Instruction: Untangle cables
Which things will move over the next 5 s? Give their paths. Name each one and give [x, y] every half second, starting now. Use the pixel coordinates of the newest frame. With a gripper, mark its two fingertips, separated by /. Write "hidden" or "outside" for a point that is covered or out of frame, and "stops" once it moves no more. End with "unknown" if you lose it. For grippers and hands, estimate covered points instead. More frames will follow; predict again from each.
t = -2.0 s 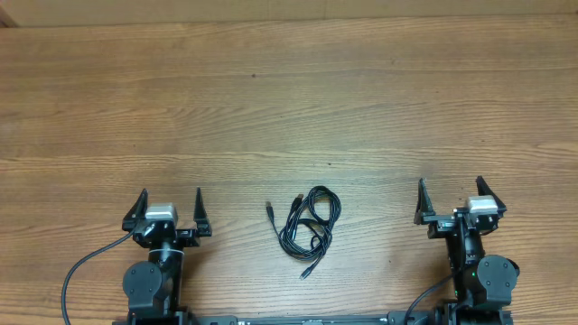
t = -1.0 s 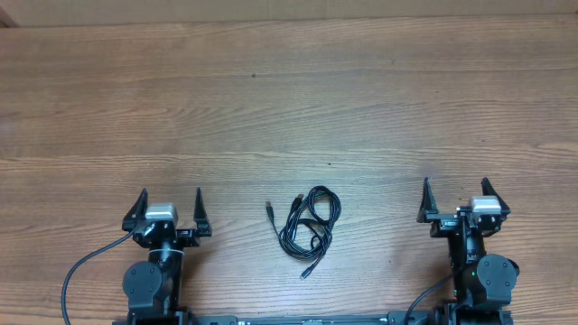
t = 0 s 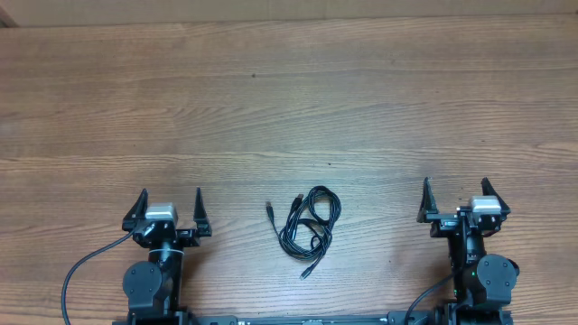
robot's left gripper: [144, 191]/[194, 189] [141, 192]/[191, 189] [140, 193]/[190, 189] [140, 193]/[190, 189] [141, 193]/[191, 189] [145, 199]/[195, 196] [146, 196]/[196, 194] [155, 187]/[202, 186] [159, 184]/[205, 184] [175, 179]/[219, 184] [176, 180]/[220, 186]

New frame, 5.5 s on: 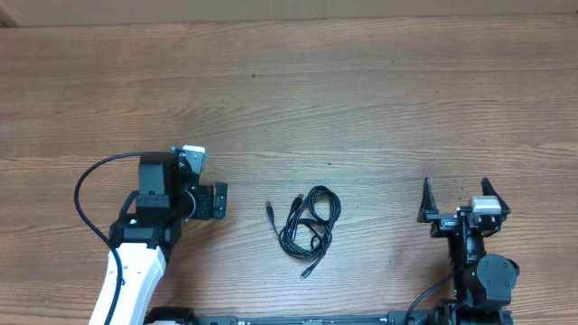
robot's left gripper: [176, 180]/[220, 186] [176, 180]/[220, 186] [178, 180]/[221, 186] [182, 190]/[225, 196] [216, 189]/[256, 204] [240, 186]/[278, 203] [271, 170]/[309, 190] [285, 182]/[326, 199] [284, 184]/[325, 198] [279, 186]/[322, 196] [279, 190]/[320, 198]

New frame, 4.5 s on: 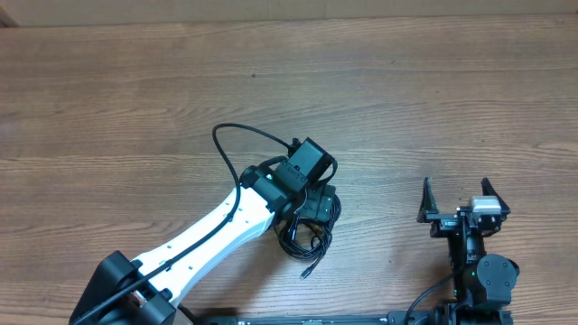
robot's left gripper: [279, 186]/[322, 196] [279, 190]/[320, 198] [286, 187]/[318, 193] [288, 189]/[318, 196] [296, 188]/[312, 192] [297, 188]/[313, 191] [301, 191]/[310, 193] [305, 190]/[310, 191] stops

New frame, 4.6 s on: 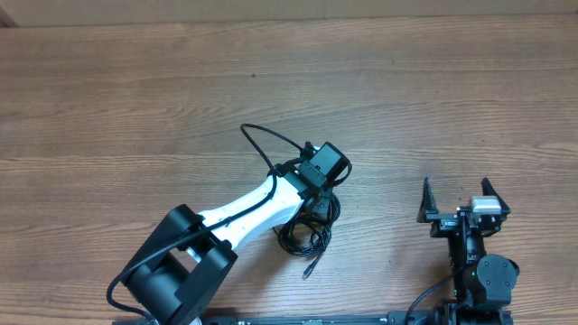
tangled black cable bundle: [307, 228] [303, 227] [302, 225] [304, 222] [307, 218] [313, 211] [327, 201] [336, 197] [339, 204] [339, 204] [340, 209]
robot's left gripper: [308, 191]/[308, 191] [306, 193]/[307, 193] [297, 186]/[297, 186] [293, 187]/[293, 187] [301, 190]/[301, 190] [312, 187]/[312, 187] [330, 178]/[330, 179] [330, 174]/[330, 174] [334, 181]/[335, 182] [338, 183]/[338, 184] [337, 193]/[337, 193]
robot's right gripper: [428, 181]/[480, 179] [427, 181]/[480, 179] [427, 181]/[480, 179] [427, 181]/[480, 179] [427, 181]/[480, 179] [427, 181]/[480, 179] [421, 178]/[474, 170] [411, 185]/[462, 167] [376, 194]/[408, 165] [370, 201]/[392, 174] [368, 206]/[385, 172]

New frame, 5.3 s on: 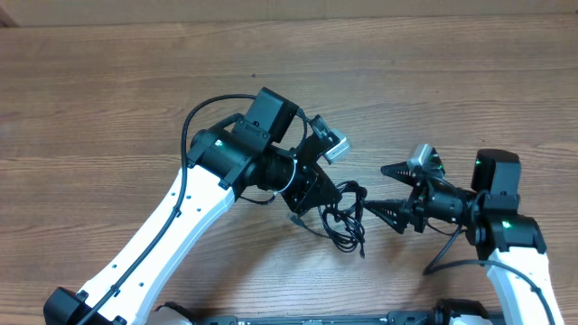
tangled black cable bundle: [342, 216] [349, 210] [349, 215] [350, 210] [360, 215] [359, 208] [357, 200] [355, 193] [356, 186] [356, 174] [357, 167]
robot's left gripper: [338, 195]/[338, 195] [344, 191]/[344, 191] [345, 191]/[345, 191] [345, 191]/[346, 191] [356, 192]/[356, 192] [339, 175]/[348, 183] [327, 166]/[353, 186] [328, 162]/[355, 184] [310, 149]/[349, 171] [304, 143]/[347, 164] [322, 142]/[364, 162]
robot's right gripper: [365, 202]/[380, 171] [365, 203]/[374, 174] [369, 189]/[369, 189] [367, 194]/[371, 179] [369, 186]/[369, 185] [369, 188]/[369, 188] [370, 181]/[370, 181] [372, 166]/[372, 166] [374, 162]/[374, 162] [378, 150]/[378, 150] [379, 144]/[379, 144]

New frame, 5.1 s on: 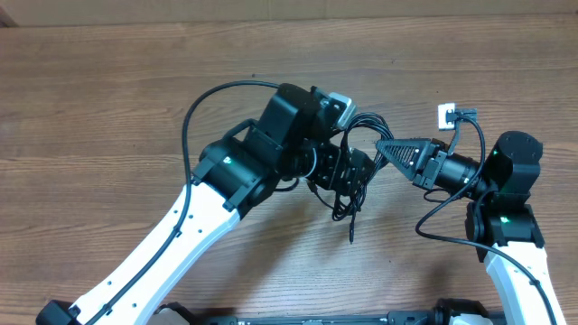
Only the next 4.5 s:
tangled black cable bundle: [357, 166] [357, 166] [356, 163] [352, 162] [348, 164] [341, 162] [335, 161] [331, 163] [344, 172] [346, 176]
robot's left gripper: [328, 142]/[370, 162] [345, 146]/[362, 154] [353, 146]/[354, 147] [349, 145]/[349, 145] [342, 145]/[342, 145] [342, 145]/[342, 145] [307, 134]/[307, 133] [303, 136]/[303, 136] [336, 155]/[336, 155] [342, 158]/[342, 158]
robot's right gripper: [379, 144]/[379, 144] [378, 145]/[378, 145] [378, 146]/[378, 146] [377, 148]/[377, 147] [376, 150]/[378, 145] [377, 149]/[377, 149] [375, 151]/[375, 151] [371, 156]/[382, 147] [368, 167]/[387, 145] [377, 156]/[377, 156]

